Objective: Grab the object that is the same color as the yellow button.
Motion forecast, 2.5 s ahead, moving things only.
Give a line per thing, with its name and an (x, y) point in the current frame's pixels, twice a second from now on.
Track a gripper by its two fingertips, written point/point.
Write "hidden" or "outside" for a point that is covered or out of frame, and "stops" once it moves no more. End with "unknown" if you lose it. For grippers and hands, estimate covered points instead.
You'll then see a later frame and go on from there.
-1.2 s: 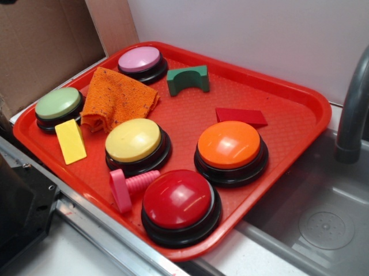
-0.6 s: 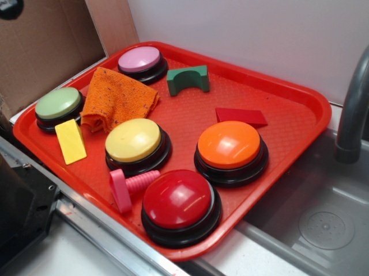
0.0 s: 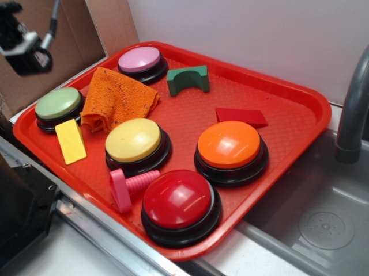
yellow wedge block: (71, 141) (71, 141) (71, 141) (68, 144) (63, 147) (61, 101)
robot's right gripper: outside/(38, 66) (38, 121)/(82, 115) (50, 138)/(92, 130) (54, 141)/(93, 133) (58, 142)/(89, 136) (63, 86)/(97, 83)

